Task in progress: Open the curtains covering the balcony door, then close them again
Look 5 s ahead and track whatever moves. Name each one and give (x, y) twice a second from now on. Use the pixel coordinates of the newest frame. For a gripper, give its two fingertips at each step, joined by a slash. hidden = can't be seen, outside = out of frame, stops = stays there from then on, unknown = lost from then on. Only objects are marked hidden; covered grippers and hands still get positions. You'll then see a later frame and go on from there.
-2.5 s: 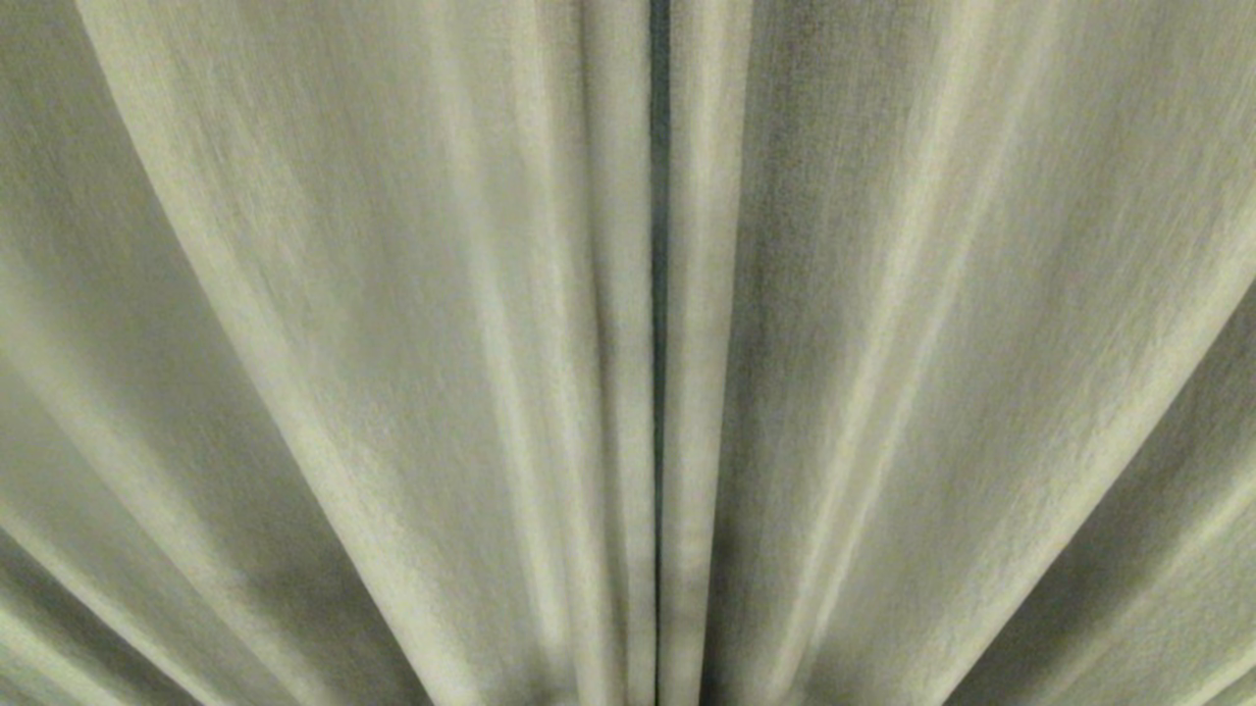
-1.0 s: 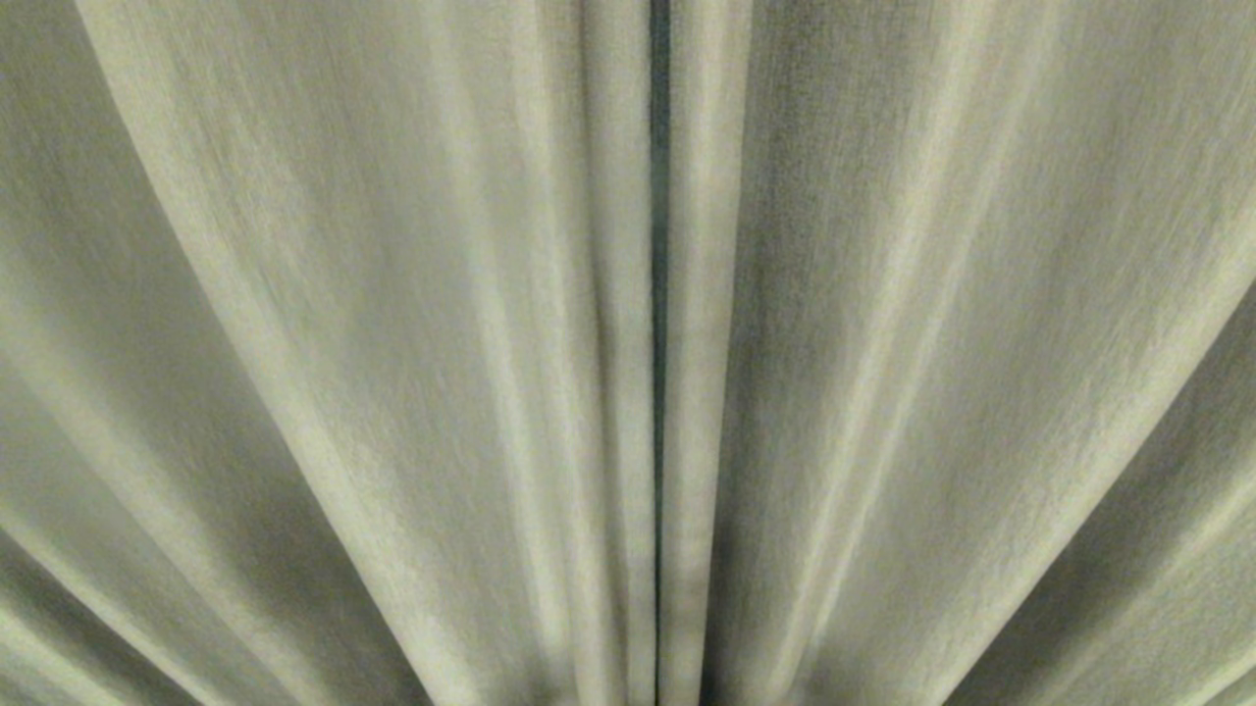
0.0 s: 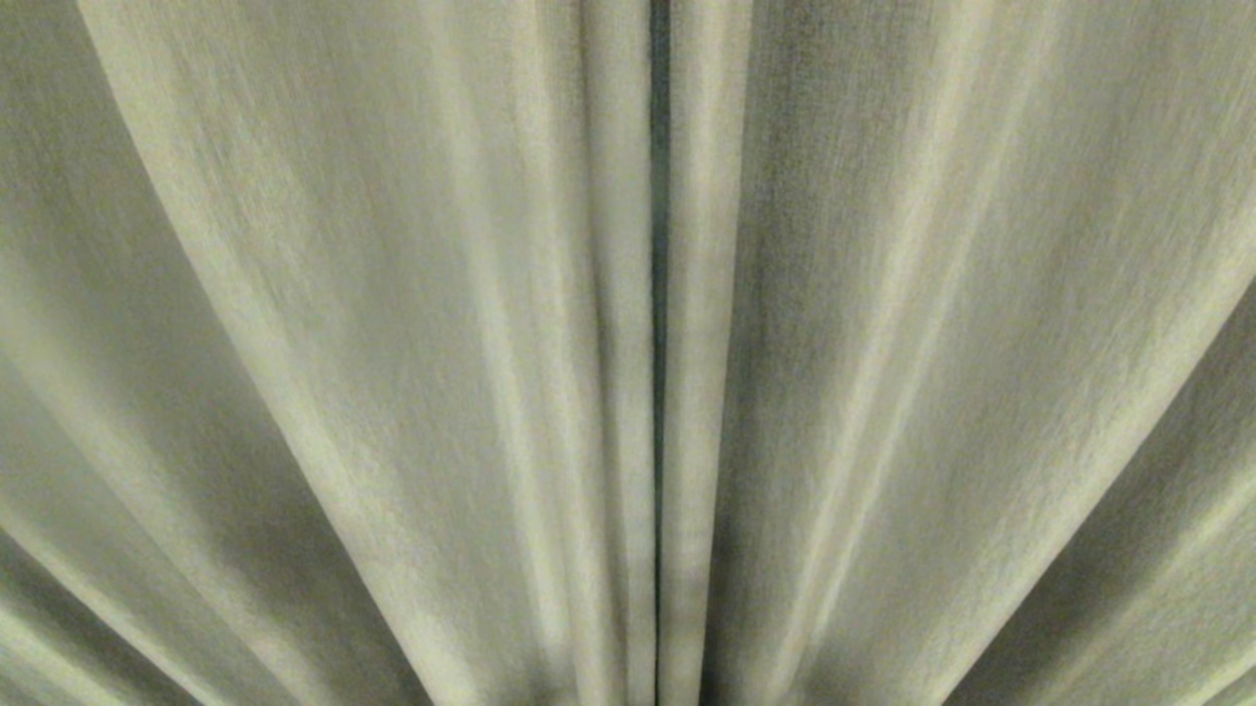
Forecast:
left gripper: outside outside (106, 526)/(157, 484) (307, 290)/(330, 275) (413, 223)/(393, 233) (513, 169)/(449, 203) (612, 114)/(504, 173) (651, 108)/(628, 136) (655, 32)/(636, 43) (668, 0)/(645, 2) (657, 0)/(633, 0)

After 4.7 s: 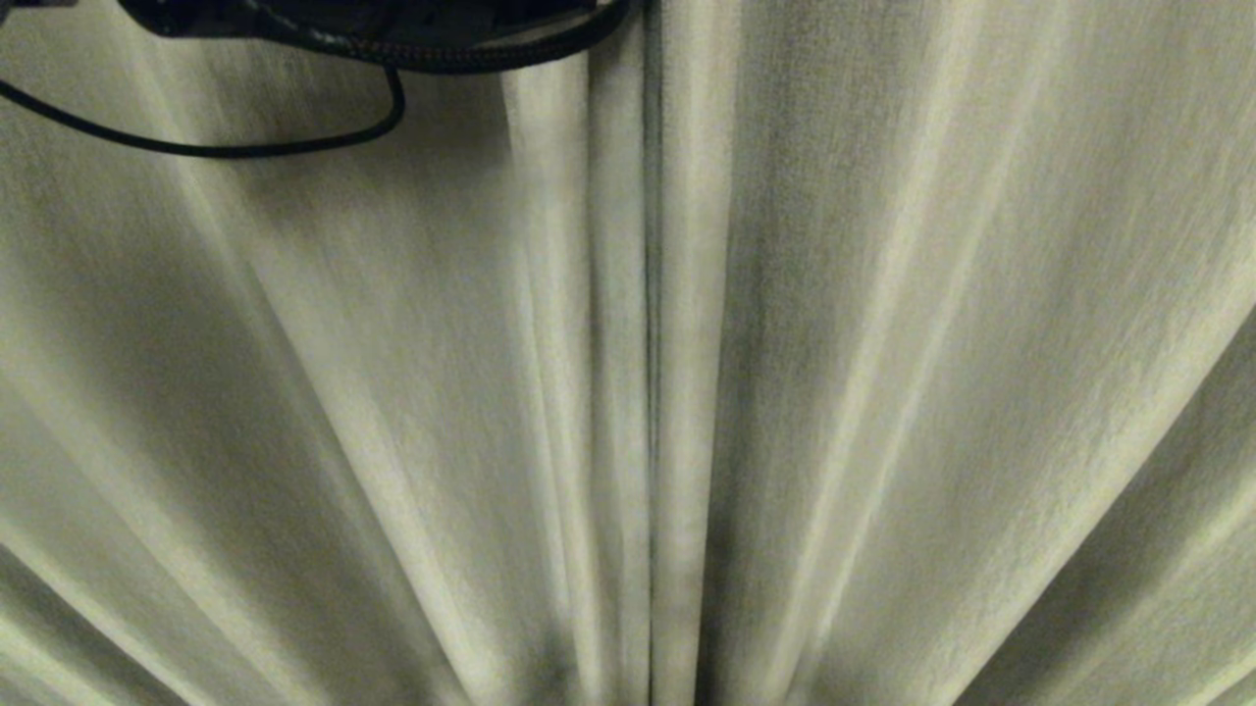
beige heavy curtain: (324, 353) (313, 355) (303, 357) (288, 361) (256, 373) (221, 389) (197, 400) (179, 411) (166, 430) (153, 460) (145, 492)
beige heavy curtain: (954, 353) (945, 353) (936, 353) (928, 353) stops
left gripper: (677, 0)/(652, 0) (639, 0)/(617, 0) (600, 0)/(581, 0) (569, 0)/(553, 0) outside outside outside outside outside outside outside

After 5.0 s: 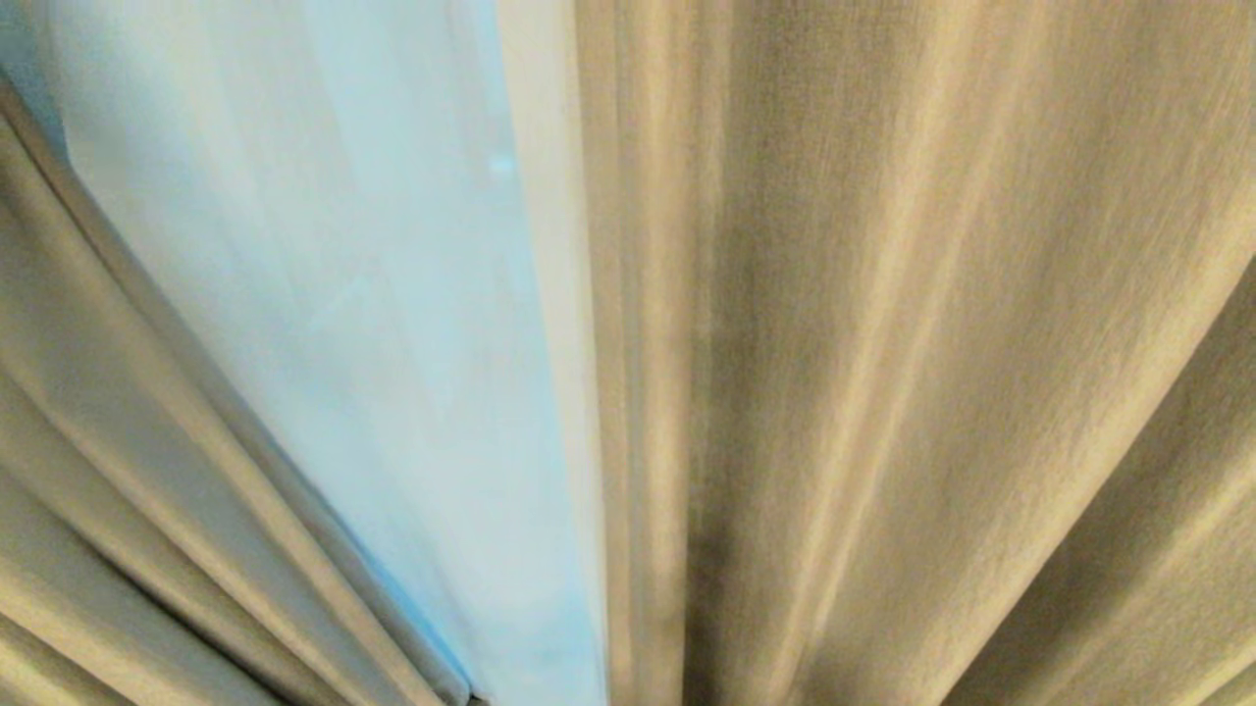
beige heavy curtain: (145, 492) (142, 535) (128, 542) (124, 534) (133, 523) (126, 532) (113, 554) (78, 611) (49, 658) (36, 673) (38, 671)
beige heavy curtain: (924, 351) (946, 358) (1016, 374) (1094, 419) (1139, 490) (1145, 530) (1155, 570) (1176, 611) (1197, 649) (1215, 670) (1218, 673)
white sheer curtain: hidden (940, 353) (965, 353) (976, 353) (983, 353) (966, 353) (954, 353) (955, 353) (959, 353) stops

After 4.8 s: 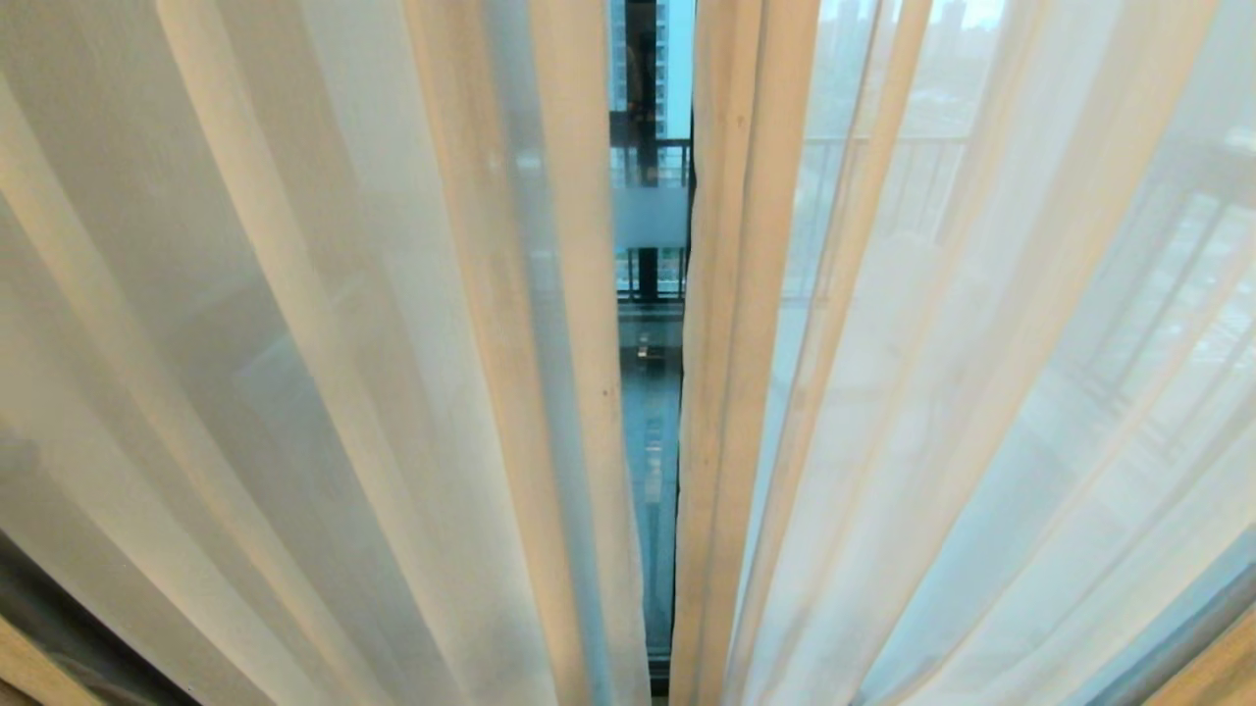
beige heavy curtain: (1219, 673) (1217, 673) (1224, 679) (1230, 684) (1234, 687) stops
left gripper: outside (110, 679)/(104, 661) (142, 695)/(138, 678) (113, 704)/(108, 699) outside outside outside outside outside outside outside

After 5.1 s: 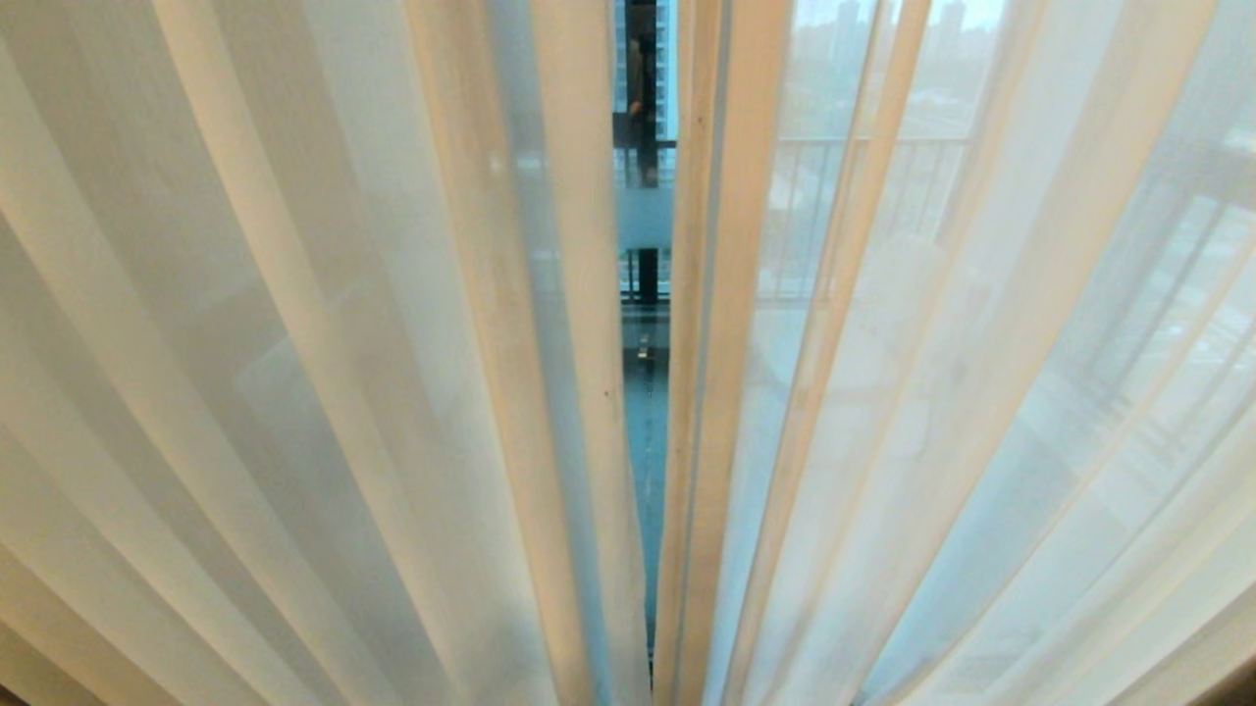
left gripper: outside outside (186, 149)/(178, 125) (377, 154)/(347, 116) (517, 86)/(445, 66) (571, 35)/(515, 30) (589, 17)/(548, 11) (610, 20)/(570, 12) (645, 18)/(598, 12) (638, 40)/(597, 30) (615, 37)/(589, 30)

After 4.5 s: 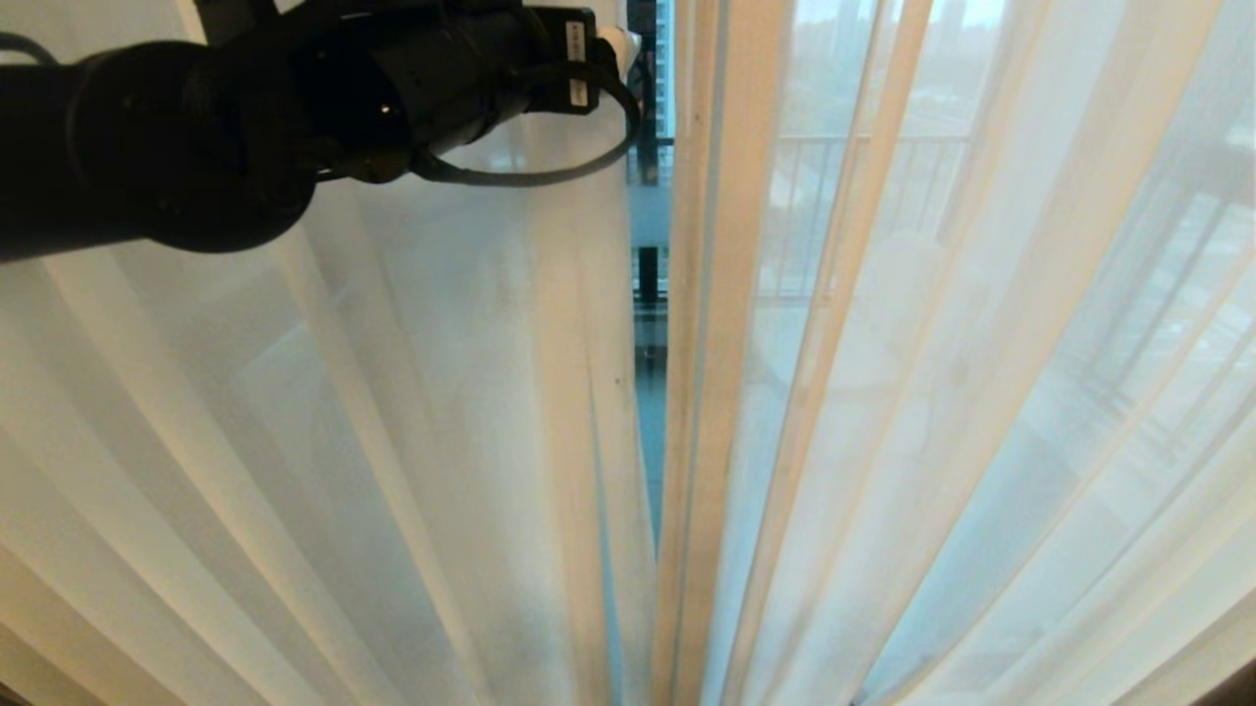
white sheer curtain: (320, 353) (316, 355) (311, 357) (304, 360) (293, 364) (271, 370) (246, 377) (223, 382) (210, 384) (204, 386) (217, 385)
white sheer curtain: (962, 353) (962, 353) (962, 353) (962, 353) (962, 353) (962, 353) (959, 353) (959, 353) (961, 353) (963, 353) (994, 360)
left gripper: (638, 41)/(597, 31) (614, 37)/(588, 30) (590, 31)/(578, 27) (561, 15)/(551, 13) (506, 4)/(496, 2) (428, 1)/(419, 1) (329, 11)/(319, 9) (239, 35)/(229, 31) (203, 49)/(194, 45) (190, 56)/(180, 52) (190, 57)/(180, 54)

